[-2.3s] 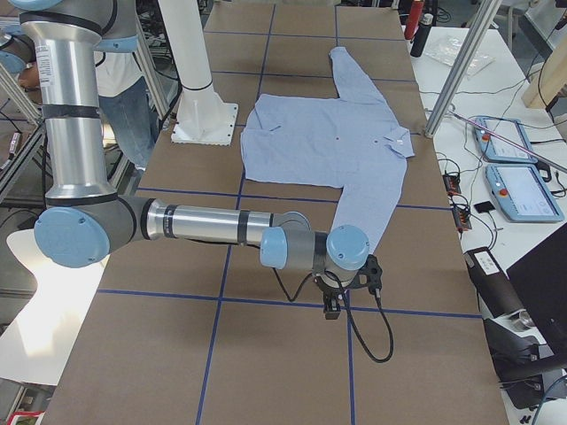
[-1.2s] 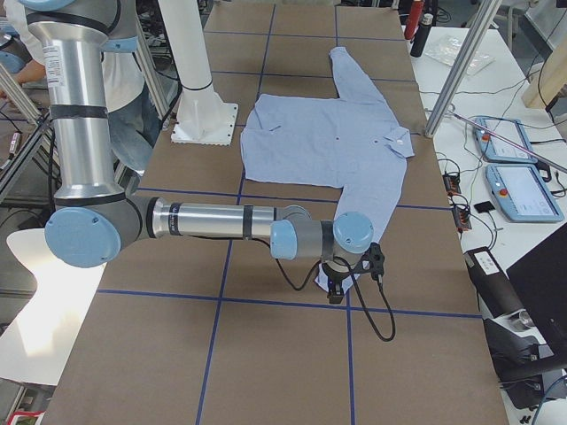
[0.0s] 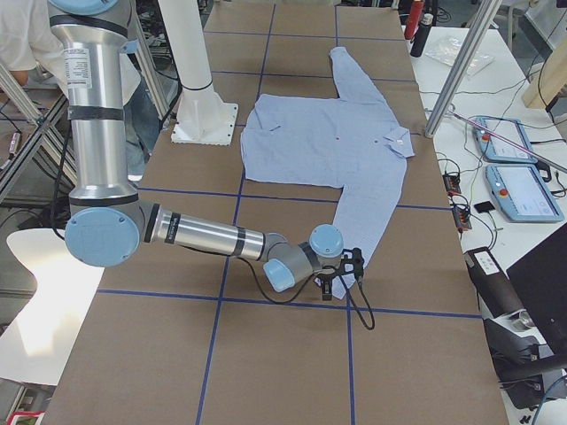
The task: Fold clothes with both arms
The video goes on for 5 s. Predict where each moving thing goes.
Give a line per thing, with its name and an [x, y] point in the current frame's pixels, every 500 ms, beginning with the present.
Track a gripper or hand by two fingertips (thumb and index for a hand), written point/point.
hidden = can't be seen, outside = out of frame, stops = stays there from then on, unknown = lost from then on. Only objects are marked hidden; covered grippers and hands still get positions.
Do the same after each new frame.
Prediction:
human hand on the left: outside outside outside outside outside [35, 98]/[28, 97] [38, 92]/[31, 92] [42, 86]/[34, 87] [43, 83]/[35, 85] [50, 78]/[44, 80] [51, 77]/[44, 79]
robot's right gripper: [325, 269]/[326, 295] [323, 267]/[323, 290] [321, 273]/[321, 289] [322, 275]/[322, 287] [322, 276]/[322, 287] [321, 278]/[321, 288] [320, 281]/[320, 287] [323, 277]/[323, 277] [331, 261]/[331, 261] [325, 275]/[325, 275] [324, 270]/[323, 285]

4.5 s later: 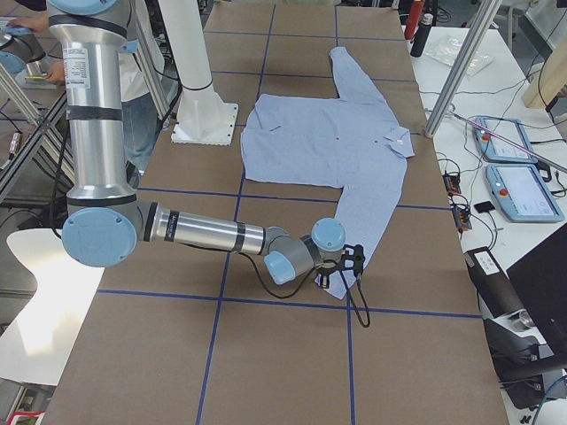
light blue long-sleeved shirt: [338, 157] [338, 157] [338, 157] [338, 157] [338, 157] [338, 157] [337, 156] [336, 154] [336, 152] [334, 149] [332, 144]
human hand on the left: [51, 78]/[44, 80] [51, 77]/[44, 78] [51, 76]/[44, 77] [52, 79]/[46, 82] [50, 82]/[43, 84] [46, 83]/[38, 86] [41, 84]/[33, 88] [36, 86]/[28, 88] [31, 87]/[23, 89] stops
robot's right gripper: [325, 275]/[325, 276] [324, 269]/[323, 285] [322, 273]/[321, 287] [321, 274]/[321, 287] [323, 274]/[322, 285] [322, 277]/[322, 285] [321, 278]/[321, 287] [322, 281]/[322, 281] [332, 259]/[332, 259] [345, 201]/[345, 201] [355, 137]/[355, 137]

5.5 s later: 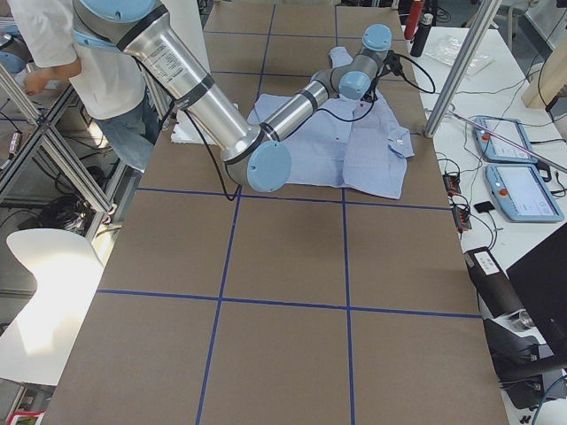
human hand on the left: [35, 89]/[27, 92] [55, 72]/[49, 74] [37, 54]/[31, 57] [5, 41]/[0, 45] stops
robot's left gripper: outside outside outside outside outside outside/[325, 4] [330, 16]/[332, 22] [341, 32]/[345, 38] [343, 39]/[347, 44] [339, 47]/[342, 52] [337, 48]/[340, 52]
robot's right gripper: [362, 100]/[362, 100] [361, 94]/[361, 94] [353, 95]/[353, 95] [349, 95]/[352, 99] [345, 83]/[353, 97] [345, 95]/[351, 110] [353, 121]/[357, 138] [350, 130]/[355, 147] stops

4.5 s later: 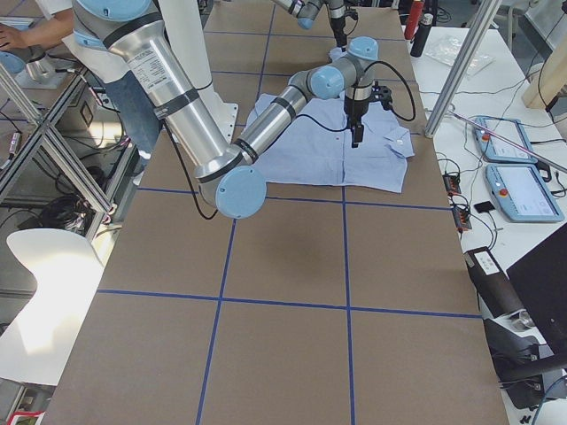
robot's left gripper: [339, 47]/[342, 52] [337, 48]/[340, 52] [336, 47]/[339, 51] [336, 48]/[339, 51] [337, 49]/[338, 50] [340, 46]/[340, 46] [348, 39]/[348, 39] [361, 43]/[361, 43] [361, 65]/[361, 65] [358, 71]/[358, 71] [351, 78]/[351, 78]
robot's right gripper: [349, 130]/[354, 147] [348, 126]/[353, 143] [346, 126]/[351, 143] [346, 125]/[351, 143] [346, 126]/[351, 143] [346, 126]/[351, 143] [343, 130]/[347, 148] [334, 144]/[336, 163] [330, 159]/[333, 179] stops

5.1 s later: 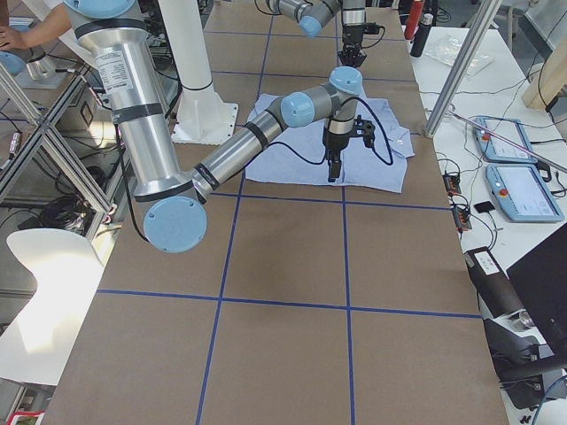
robot's left gripper: [350, 81]/[350, 81] [344, 91]/[344, 91] [348, 103]/[348, 103] [343, 117]/[343, 117] [333, 127]/[334, 127] [327, 125]/[337, 128] [331, 113]/[340, 117] [327, 85]/[332, 90] [314, 61]/[315, 67] [313, 45]/[313, 51] [314, 49]/[313, 57]
robot's right gripper: [329, 161]/[331, 181] [328, 162]/[330, 183] [328, 163]/[330, 183] [328, 163]/[330, 184] [328, 163]/[330, 184] [328, 161]/[330, 181] [327, 158]/[329, 179] [315, 157]/[314, 179] [294, 161]/[290, 181] [283, 154]/[278, 173] [270, 152]/[265, 170]

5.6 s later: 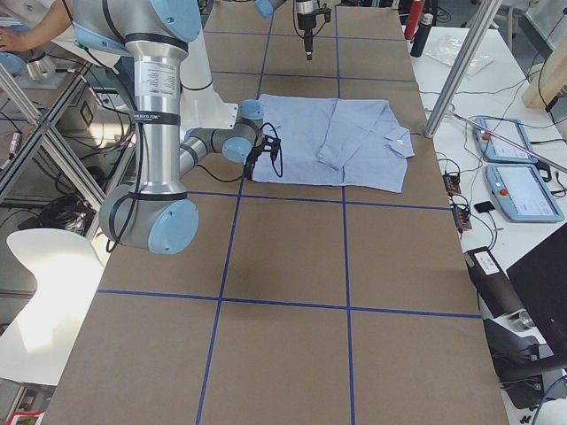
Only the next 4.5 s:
robot's left gripper: [310, 53]/[309, 60] [310, 53]/[309, 61] [310, 53]/[309, 61] [310, 53]/[309, 60] [310, 53]/[309, 60] [310, 53]/[309, 60] [309, 54]/[308, 61] [285, 72]/[286, 80] [264, 84]/[266, 91] [260, 88]/[263, 94]
robot's right gripper: [255, 161]/[250, 178] [251, 166]/[246, 181] [250, 170]/[247, 181] [249, 172]/[246, 182] [248, 174]/[246, 182] [247, 176]/[247, 178] [248, 176]/[247, 176] [249, 165]/[249, 165] [251, 161]/[251, 161] [252, 159]/[252, 160]

